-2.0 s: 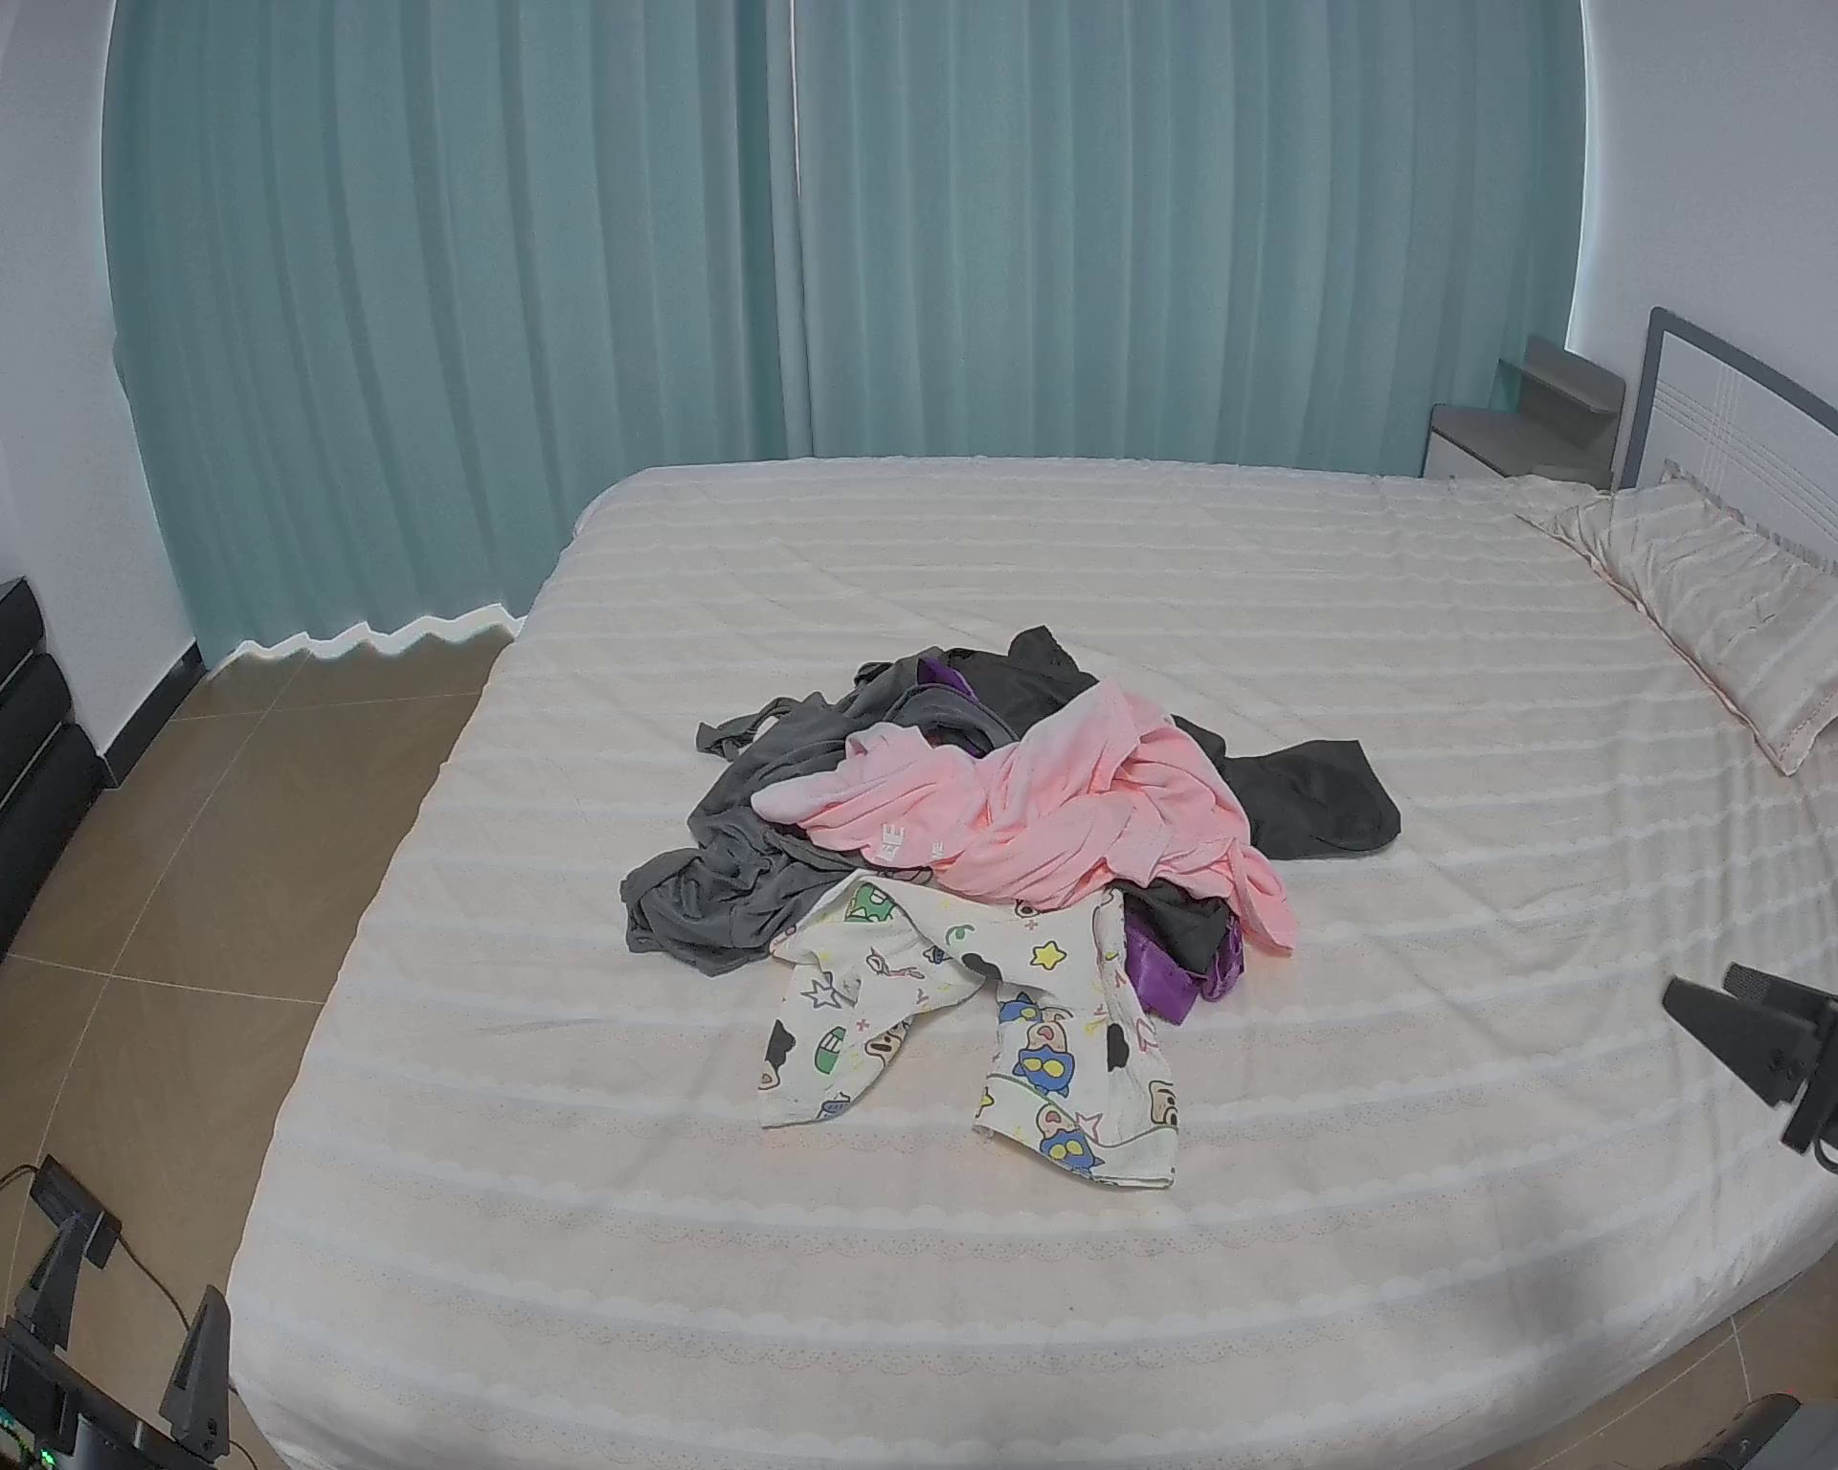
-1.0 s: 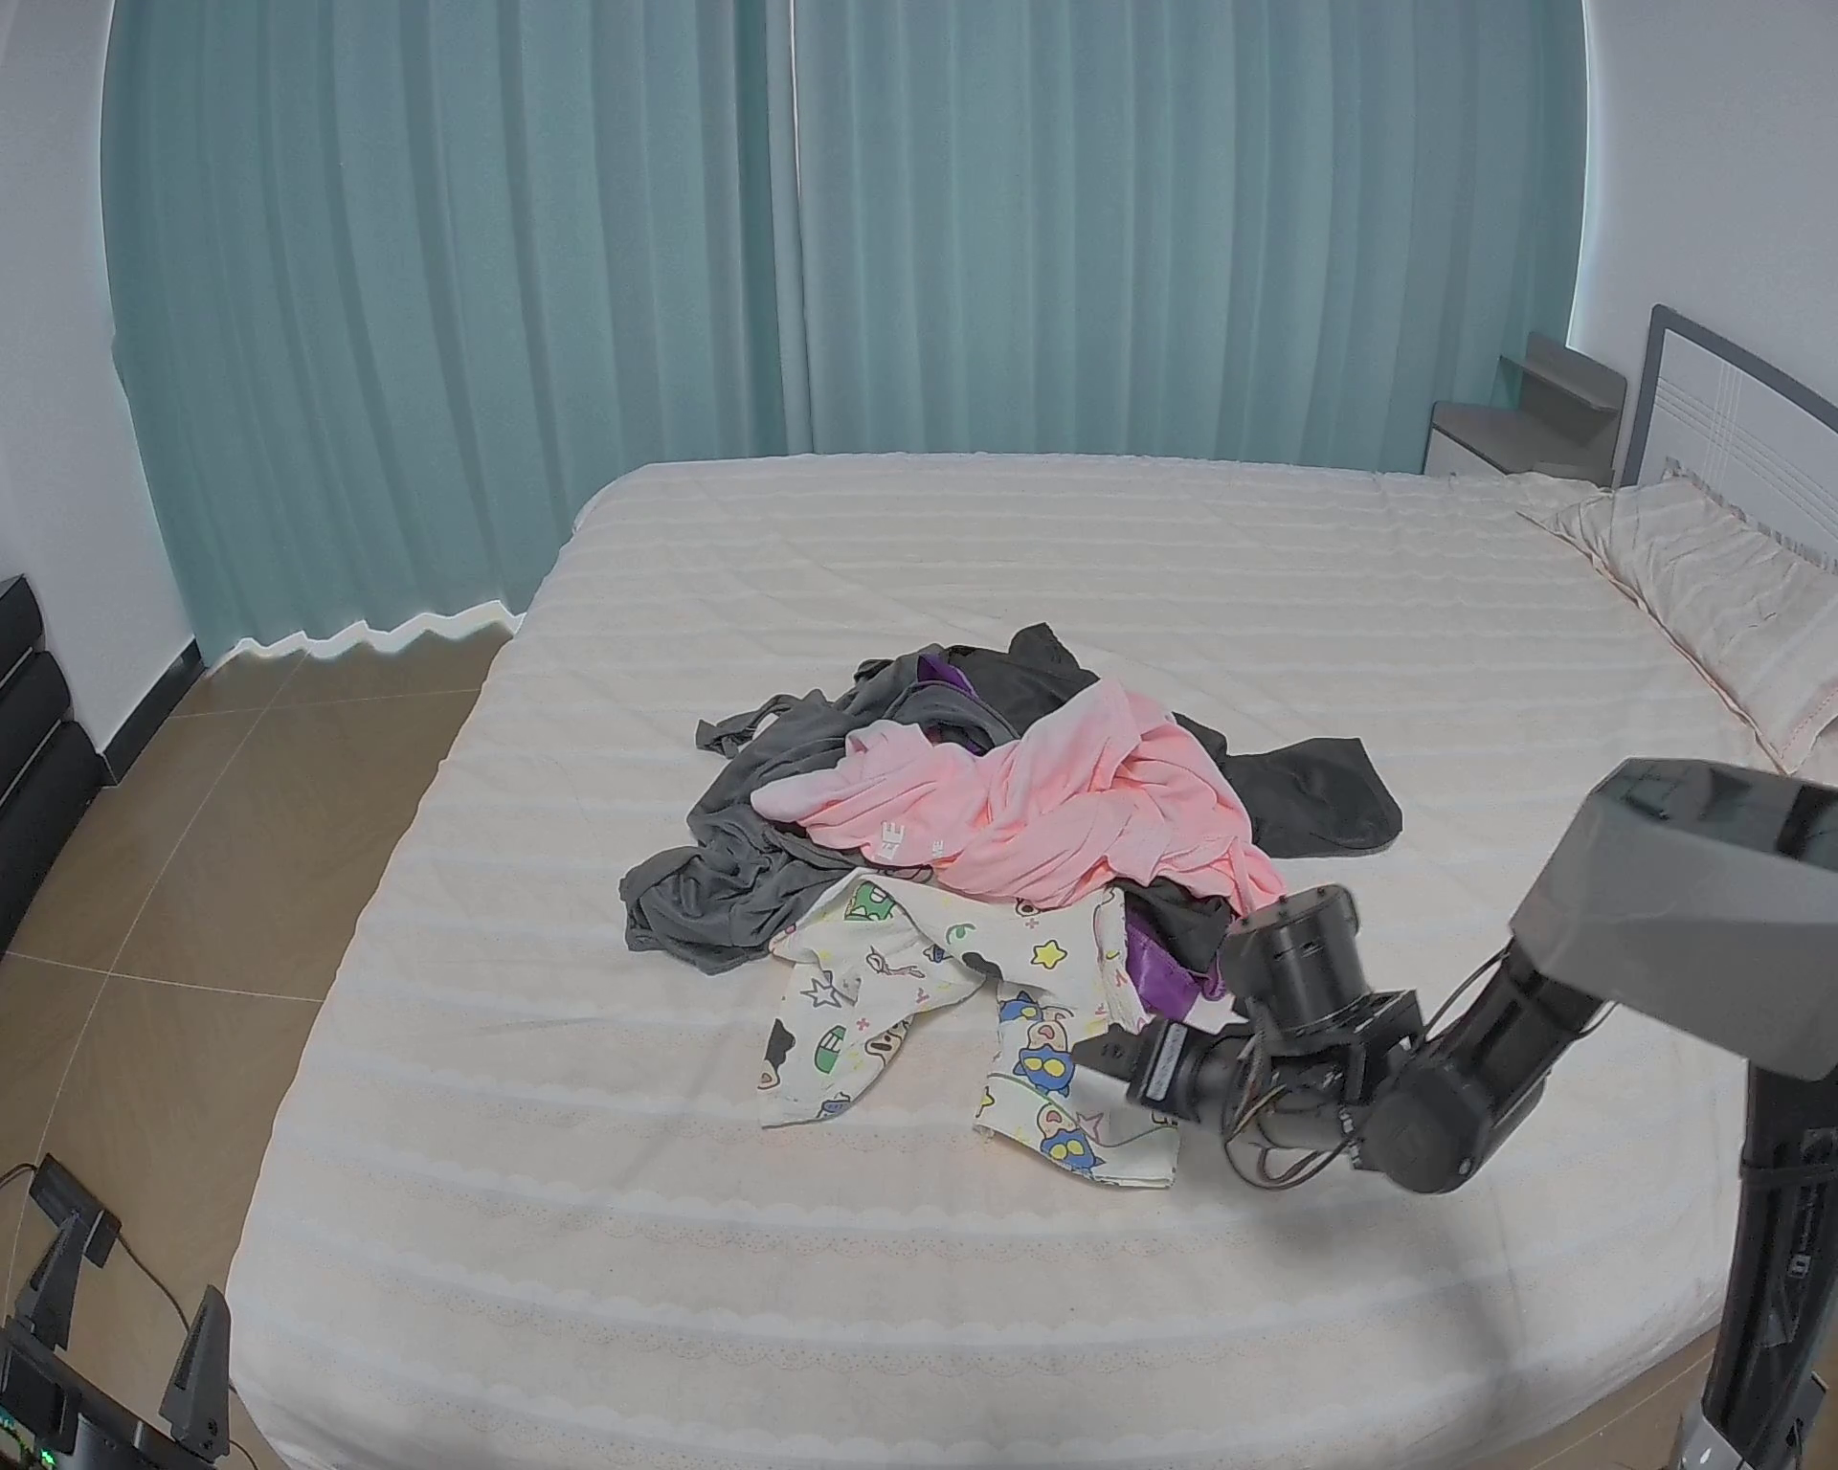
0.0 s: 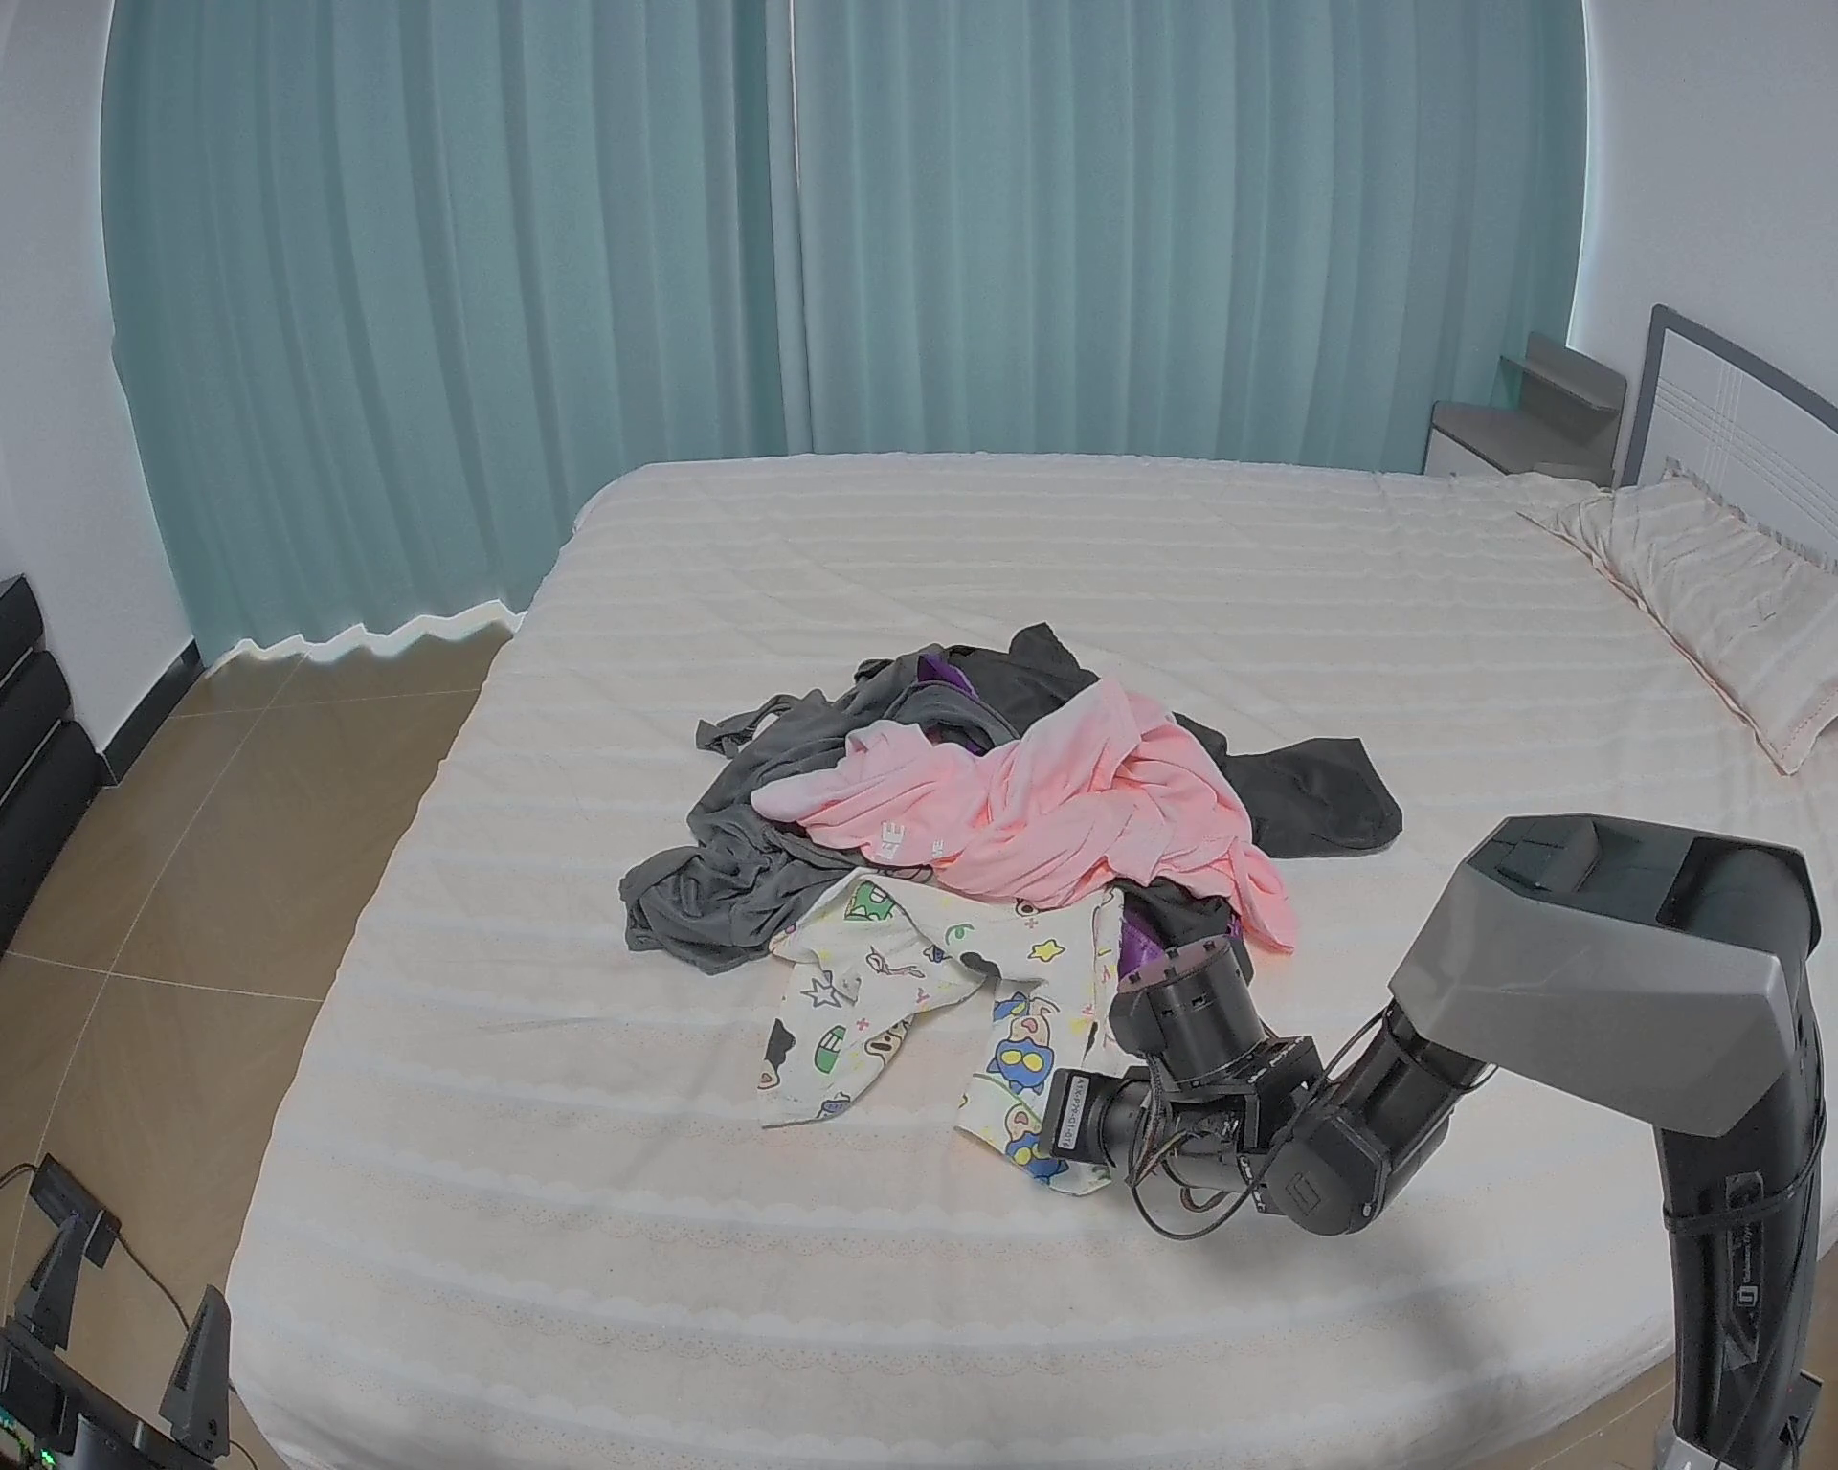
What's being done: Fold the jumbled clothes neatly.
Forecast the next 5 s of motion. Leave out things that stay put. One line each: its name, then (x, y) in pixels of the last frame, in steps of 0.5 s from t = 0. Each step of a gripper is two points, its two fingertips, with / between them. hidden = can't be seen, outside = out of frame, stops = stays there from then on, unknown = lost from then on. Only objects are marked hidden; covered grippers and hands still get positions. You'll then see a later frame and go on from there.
white cartoon-print pajama shirt: (979, 1005) (999, 1005) (1020, 1005) (1022, 1014) (1042, 1000) (1061, 987) (1098, 954) (1137, 905) (1165, 865) (1186, 834) (1183, 838)
robot's left gripper: (83, 1223)/(212, 1290) (83, 1223)/(212, 1290) (82, 1222)/(214, 1291) (84, 1221)/(219, 1295) (45, 1142)/(155, 1215) (258, 1031)/(388, 1135) (578, 975)/(735, 1037) (828, 1092)/(984, 1148) (871, 1081)/(1025, 1133) (885, 1032)/(1031, 1059) (879, 1038)/(952, 1045)
robot's right gripper: (1057, 1111)/(1064, 1112) (1115, 1108)/(1121, 1109) (1189, 1099)/(1194, 1100) (1181, 1164)/(1186, 1164) (1244, 1098)/(1248, 1098) (1301, 1010)/(1304, 1011) (1387, 862)/(1389, 864) (1461, 628)/(1462, 633) (1458, 578)/(1459, 583) (1459, 502)/(1460, 508) (1451, 514)/(1452, 520)

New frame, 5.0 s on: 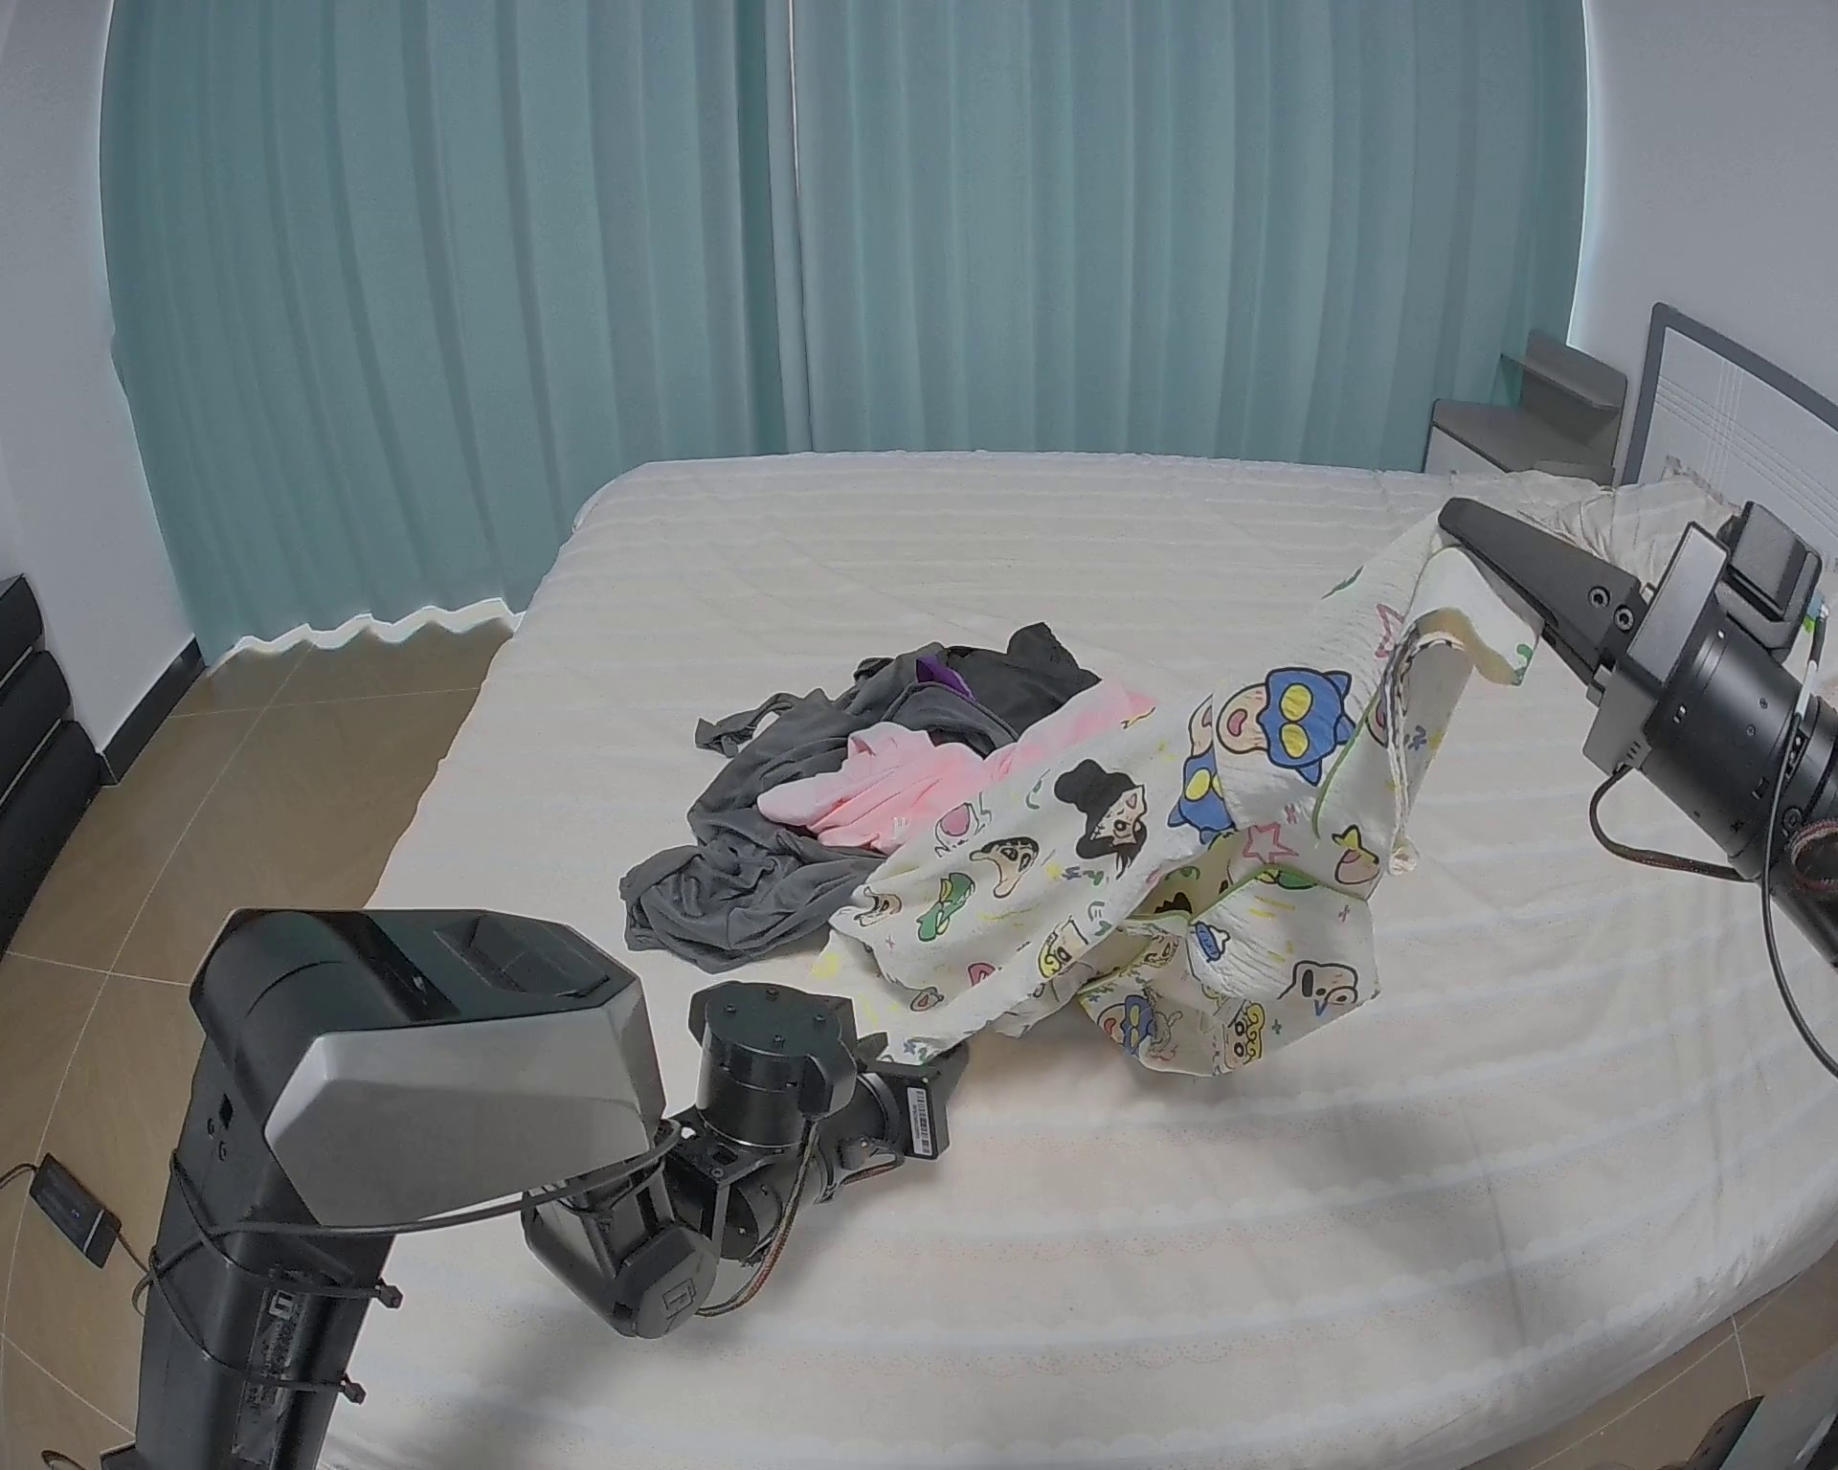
white cartoon-print pajama shirt: (1183, 838) (1192, 890) (1134, 973) (1089, 941) (1057, 921) (1044, 918) (1035, 932) (1040, 1013) (1044, 1095) (1048, 1095) (1034, 1080)
robot's left gripper: (879, 1038)/(952, 1045) (829, 1055)/(834, 1055) (768, 898)/(774, 896) (723, 674)/(730, 670) (786, 754)/(793, 749) (785, 652)/(792, 647) (718, 582)/(724, 575) (830, 883)/(836, 878) (854, 949)/(860, 945) (858, 936)/(865, 931) (872, 931)/(878, 925)
robot's right gripper: (1451, 514)/(1452, 520) (1459, 585)/(1461, 590) (1394, 697)/(1396, 702) (1397, 475)/(1398, 482) (1200, 677)/(1202, 684) (1270, 407)/(1271, 418) (1360, 453)/(1360, 463) (1203, 809)/(1204, 816) (1234, 889)/(1236, 895) (1243, 877)/(1244, 883) (1266, 835)/(1267, 841)

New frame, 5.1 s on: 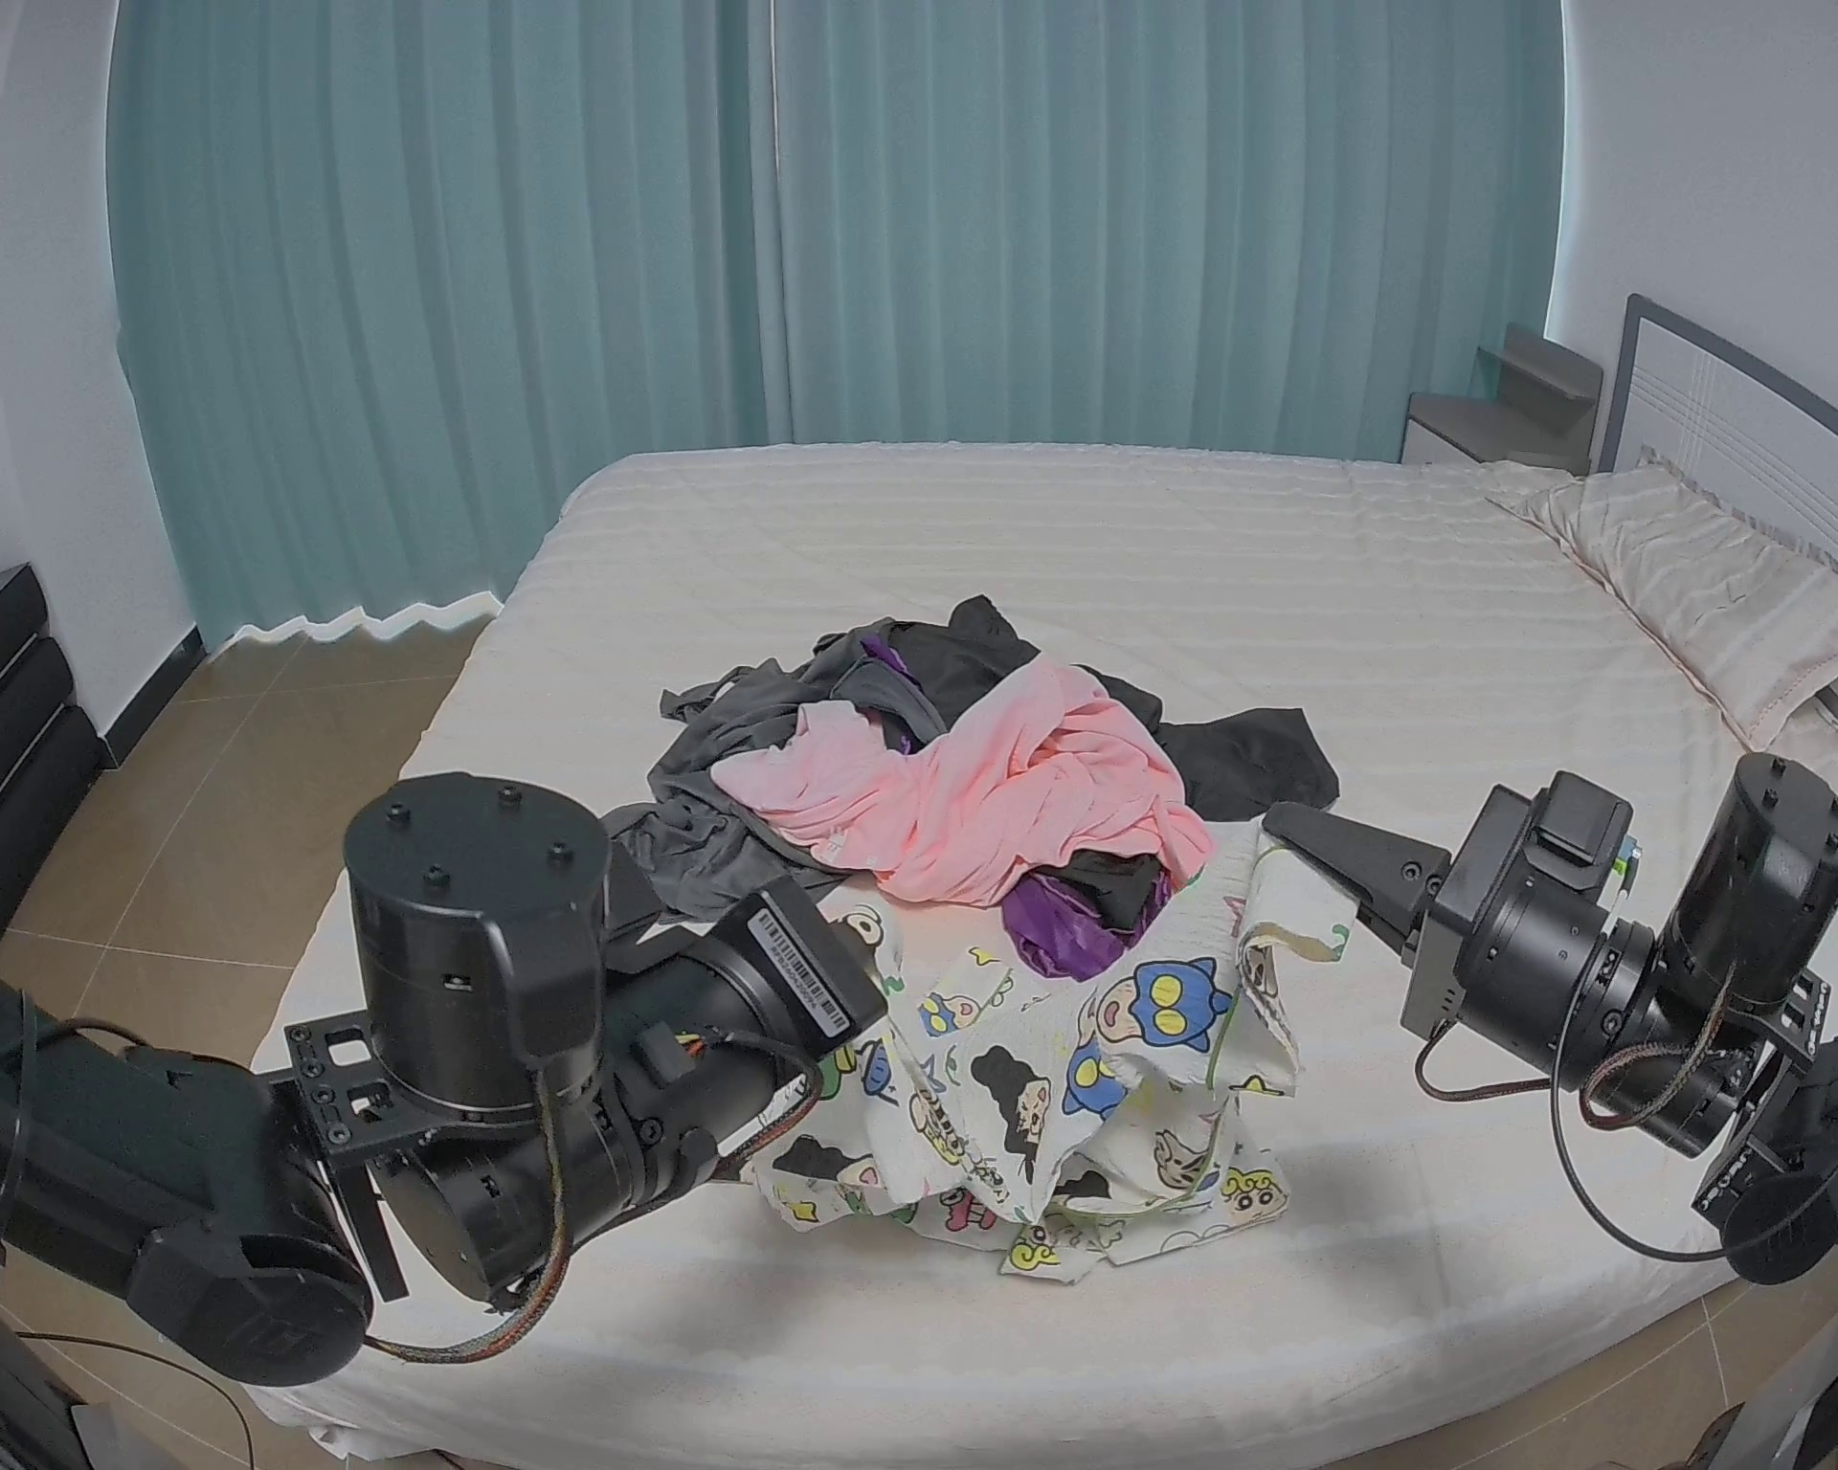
white cartoon-print pajama shirt: (1031, 1077) (1002, 1071) (985, 1071) (979, 1071) (976, 1071) (973, 1074) (970, 1077) (969, 1080) (972, 1068) (1002, 1045) (1020, 1027)
robot's left gripper: (873, 930)/(879, 925) (875, 908)/(881, 903) (876, 907)/(883, 901) (890, 919)/(897, 914) (909, 930)/(915, 925) (910, 932)/(916, 927) (909, 932)/(916, 926) (903, 929)/(910, 924) (887, 926)/(894, 921) (768, 881)/(774, 875) (495, 793)/(499, 785)
robot's right gripper: (1275, 819)/(1276, 825) (1287, 811)/(1287, 817) (1295, 803)/(1296, 809) (1300, 796)/(1301, 802) (1302, 794)/(1302, 800) (1306, 789)/(1307, 796) (1310, 786)/(1310, 792) (1315, 781)/(1316, 788) (1325, 777)/(1325, 783) (1417, 716)/(1416, 722) (1613, 611)/(1608, 618)

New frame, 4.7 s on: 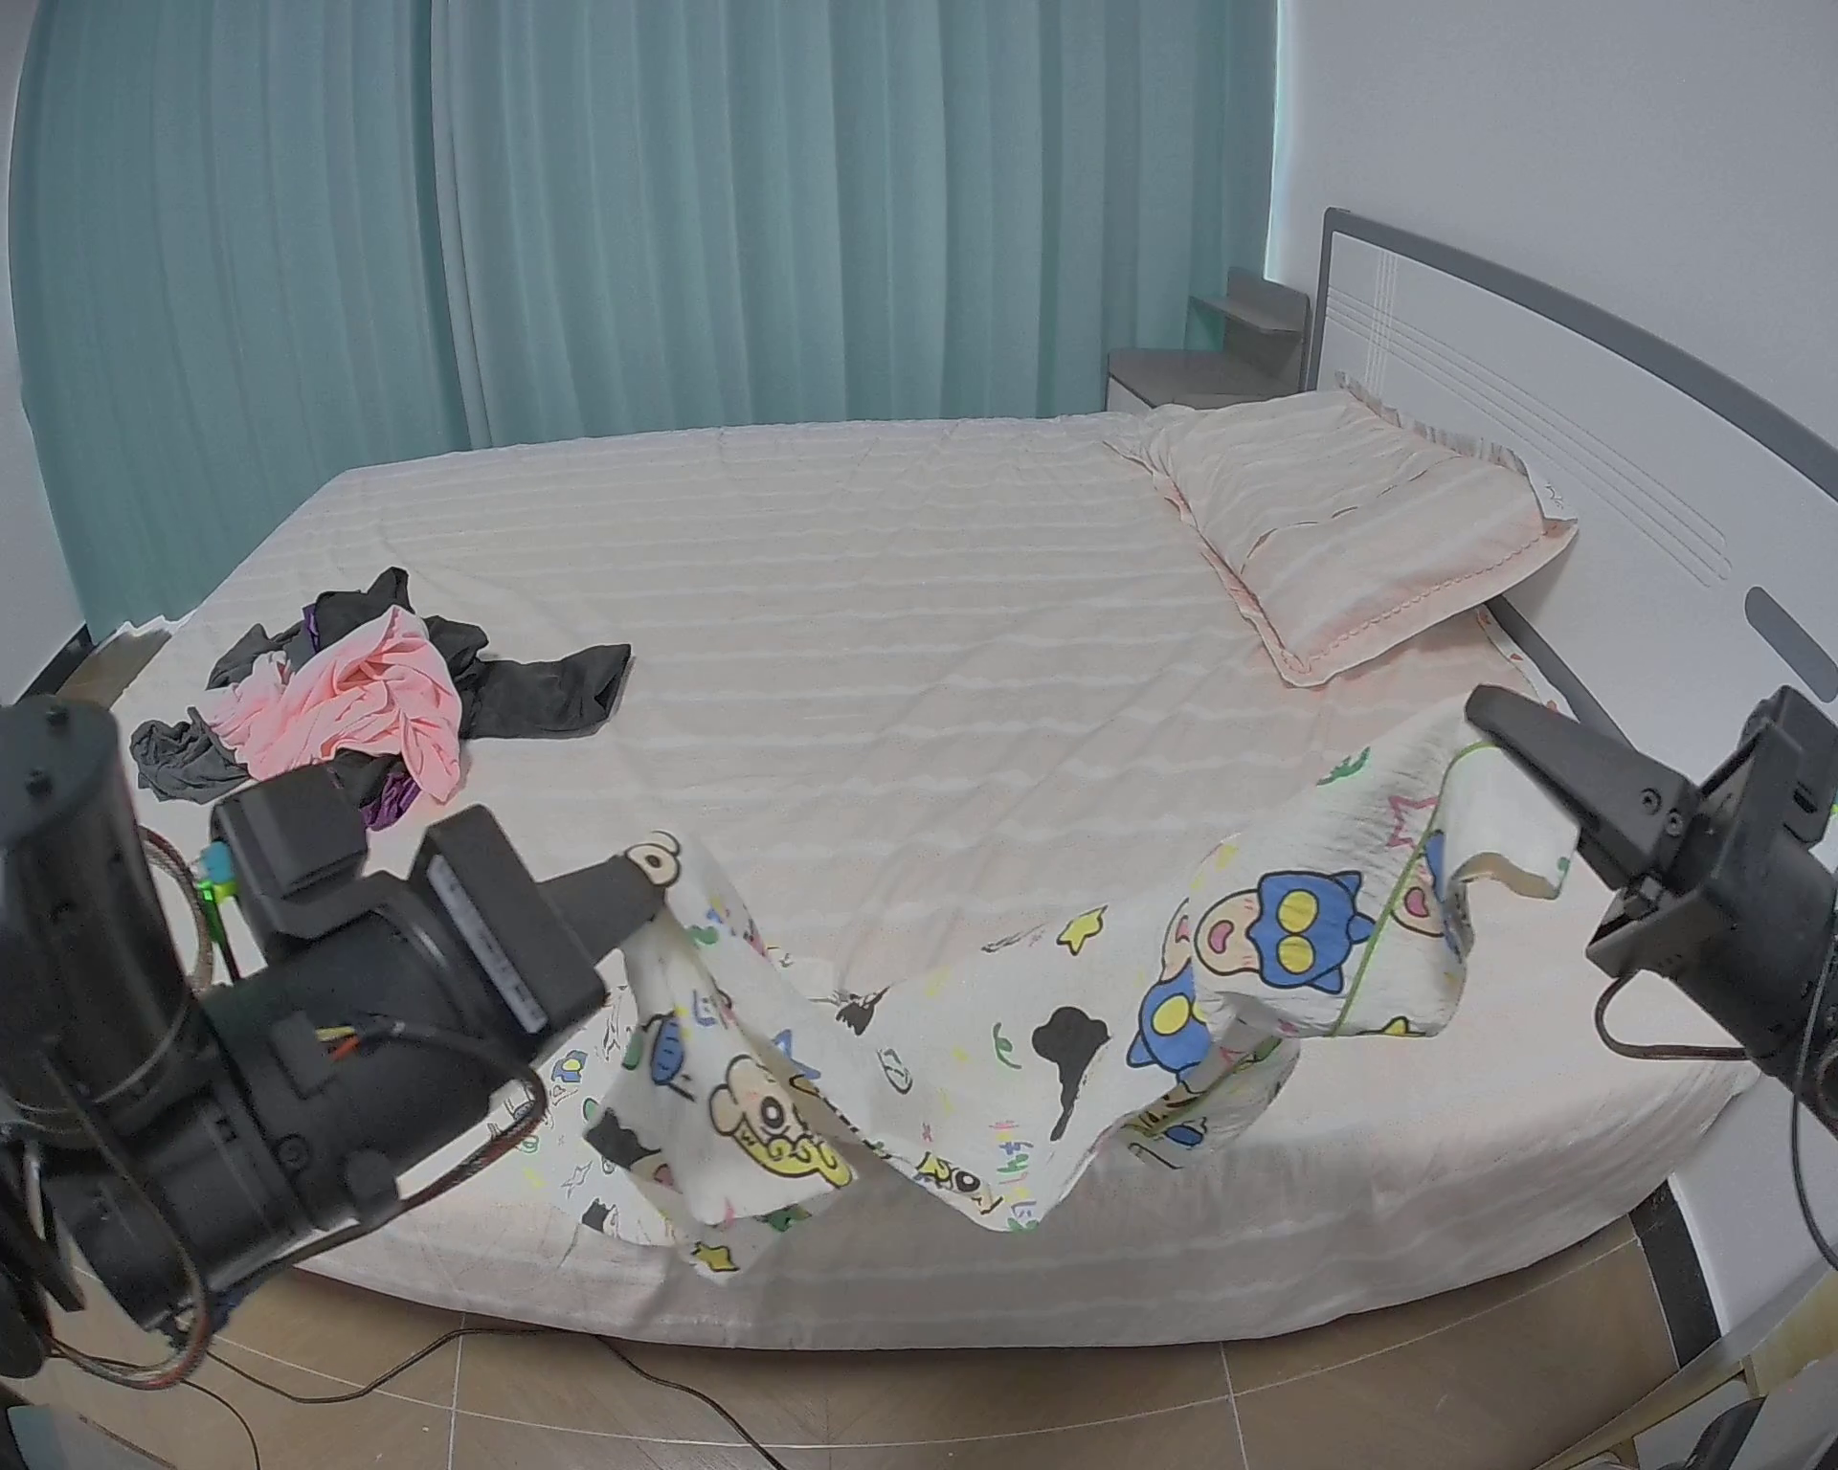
white cartoon-print pajama shirt: (1020, 1039) (1020, 1019) (975, 964) (953, 940) (968, 963) (971, 1013) (971, 1071) (968, 1112) (964, 1136) (959, 1157) (956, 1171)
robot's left gripper: (678, 862)/(684, 856) (347, 692)/(349, 683) (280, 597)/(282, 588) (449, 623)/(453, 616) (544, 622)/(549, 615) (619, 717)/(624, 711) (654, 823)/(659, 818) (675, 847)/(679, 843) (699, 883)/(703, 879) (648, 943)/(732, 851) (565, 906)/(636, 810)
robot's right gripper: (1487, 699)/(1484, 705) (1714, 425)/(1708, 435) (1641, 259)/(1638, 269) (1450, 299)/(1451, 307) (1402, 325)/(1404, 332) (1365, 445)/(1368, 451) (1326, 573)/(1328, 577) (1315, 634)/(1318, 639) (1305, 695)/(1308, 700) (1256, 695)/(1311, 780) (1283, 708)/(1334, 803)

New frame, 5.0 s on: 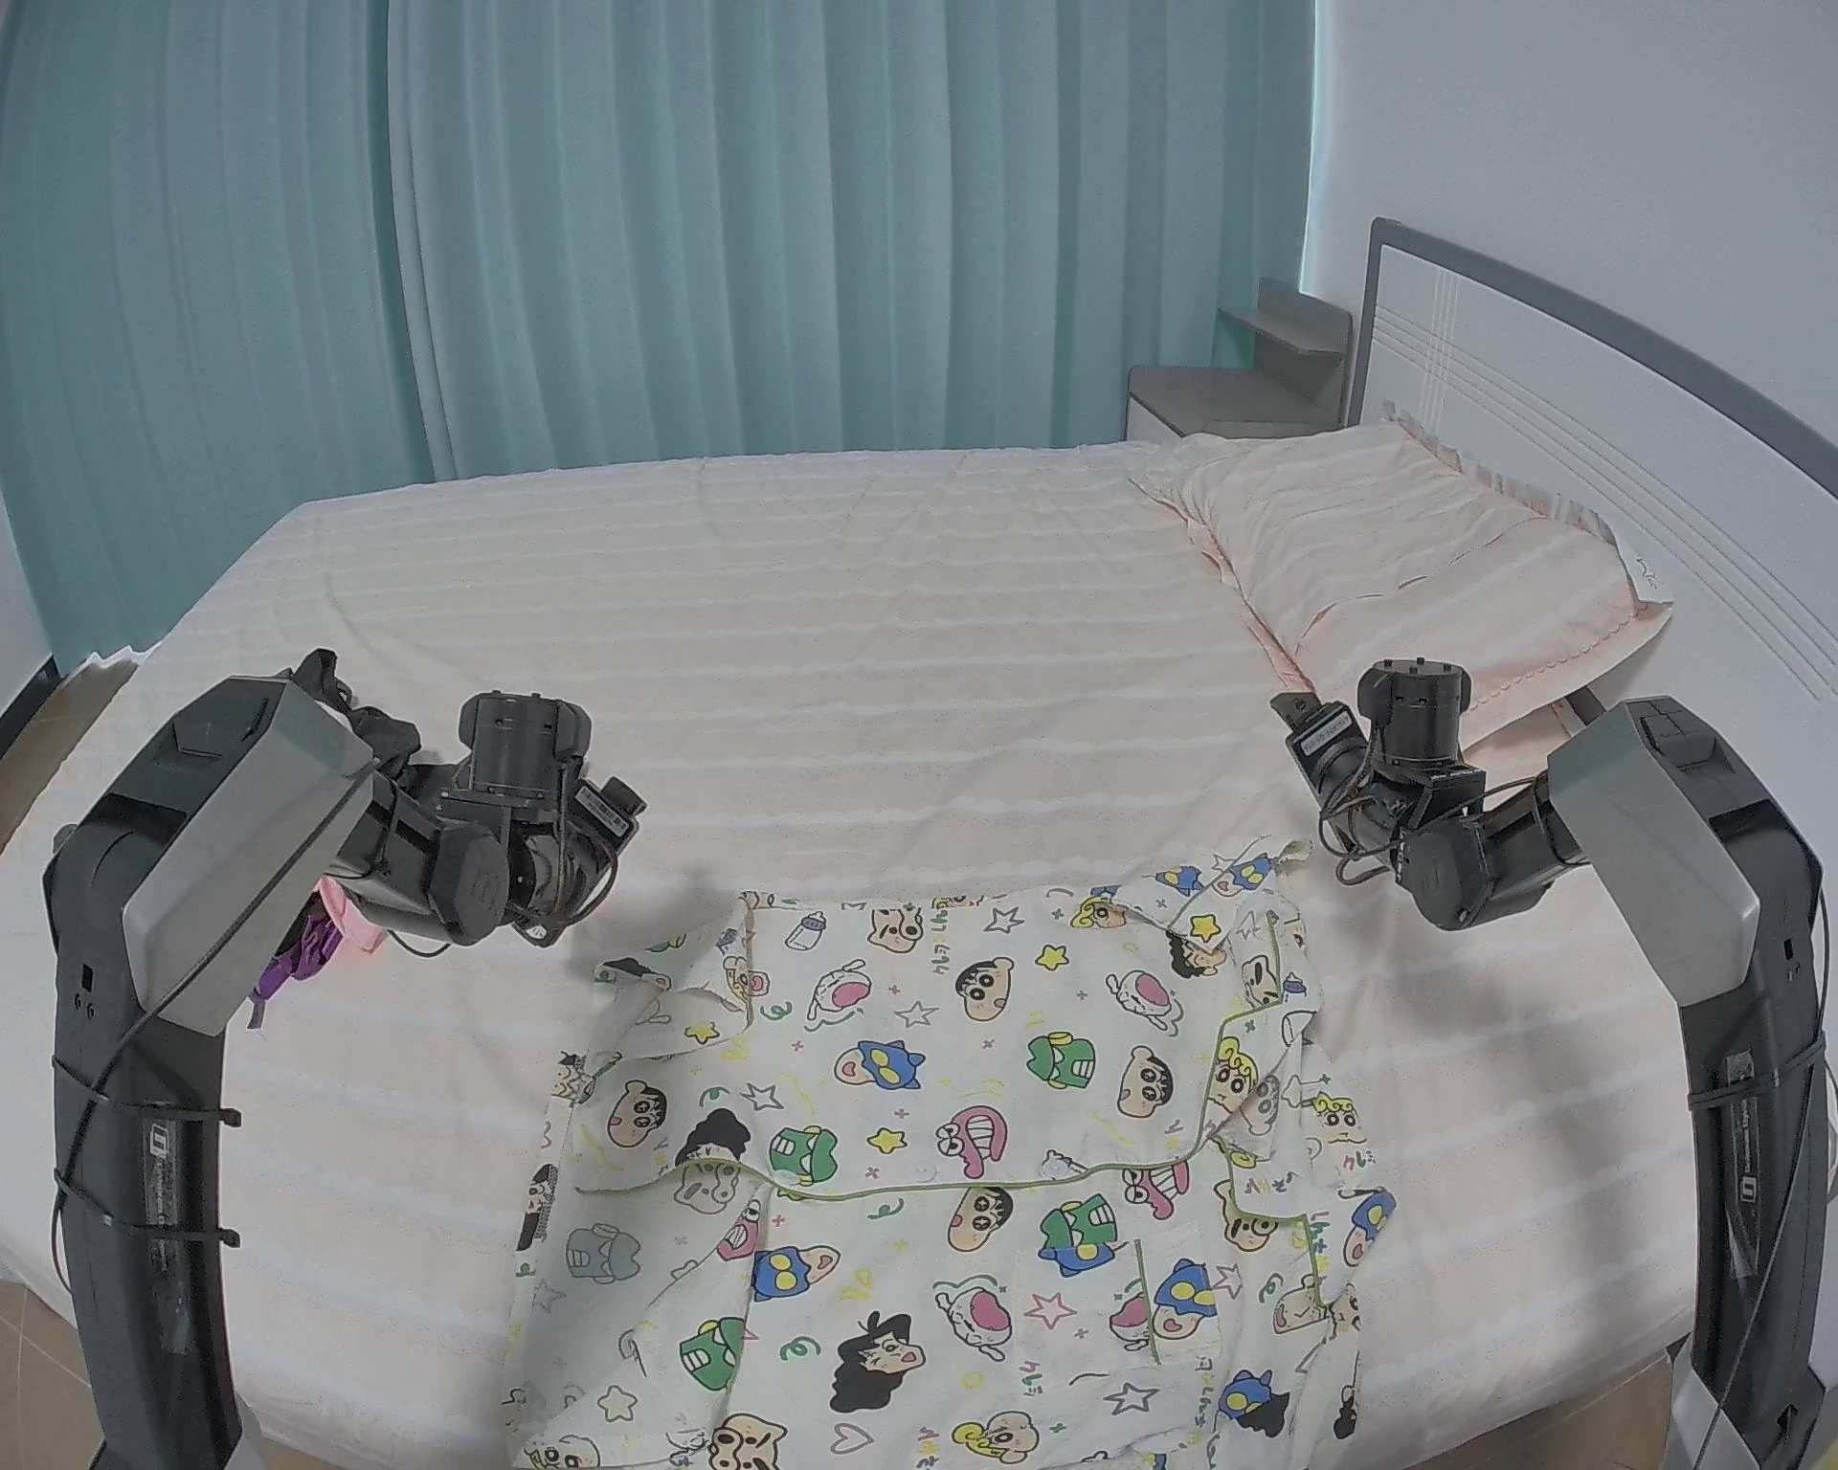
robot's left gripper: (565, 906)/(636, 810) (546, 904)/(611, 792) (537, 987)/(584, 848) (545, 1000)/(590, 855) (550, 1004)/(593, 861) (555, 1017)/(600, 875) (556, 1021)/(602, 879) (557, 1025)/(603, 885) (559, 1029)/(605, 888) (578, 1052)/(631, 917) (641, 1264)/(748, 1191)
robot's right gripper: (1283, 708)/(1334, 803) (1299, 831)/(1364, 917) (1336, 904)/(1411, 963) (1187, 811)/(1271, 881) (1085, 836)/(1179, 913) (1127, 867)/(1218, 940) (1147, 870)/(1235, 943) (1142, 697)/(1195, 799) (1185, 703)/(1247, 799) (1307, 837)/(1382, 922) (1368, 963)/(1448, 1040)

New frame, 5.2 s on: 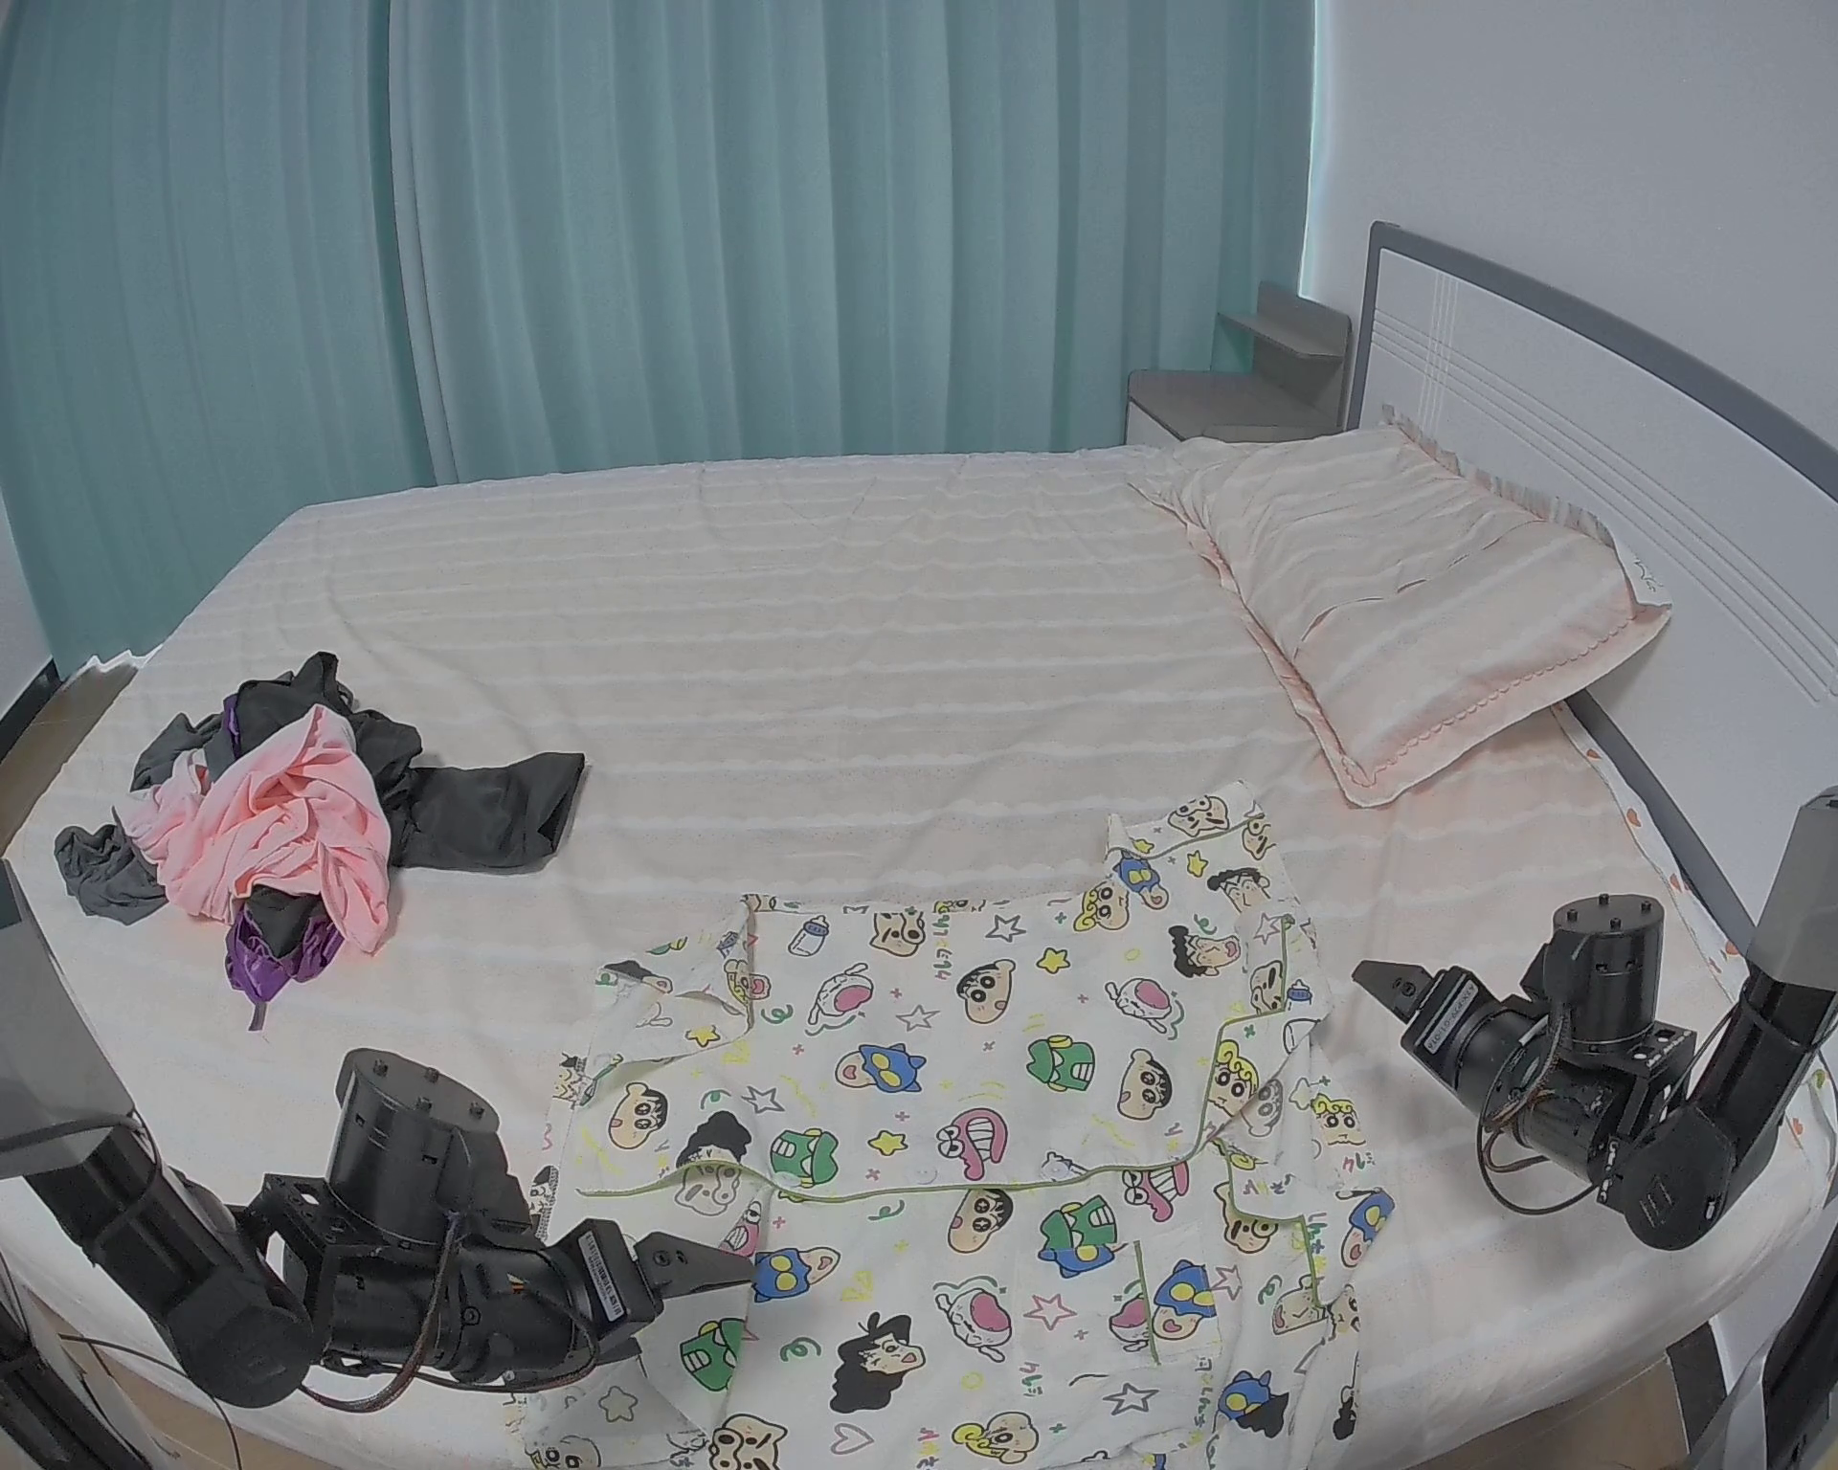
robot's left gripper: (639, 1340)/(750, 1270) (620, 1369)/(738, 1302) (646, 1382)/(770, 1316) (659, 1316)/(665, 1313) (540, 1222)/(545, 1218) (495, 1187)/(499, 1184) (458, 1176)/(462, 1172) (425, 1218)/(511, 1134) (422, 1185)/(490, 1081) stops
robot's right gripper: (1363, 972)/(1443, 1049) (1361, 979)/(1441, 1056) (1362, 976)/(1440, 1056) (1362, 975)/(1440, 1055) (1364, 976)/(1442, 1055) (1366, 991)/(1445, 1069) (1347, 1032)/(1435, 1098) (1297, 1057)/(1385, 1104) (1287, 1050)/(1371, 1094) (1319, 1091)/(1323, 1093) (1397, 1044)/(1401, 1046)

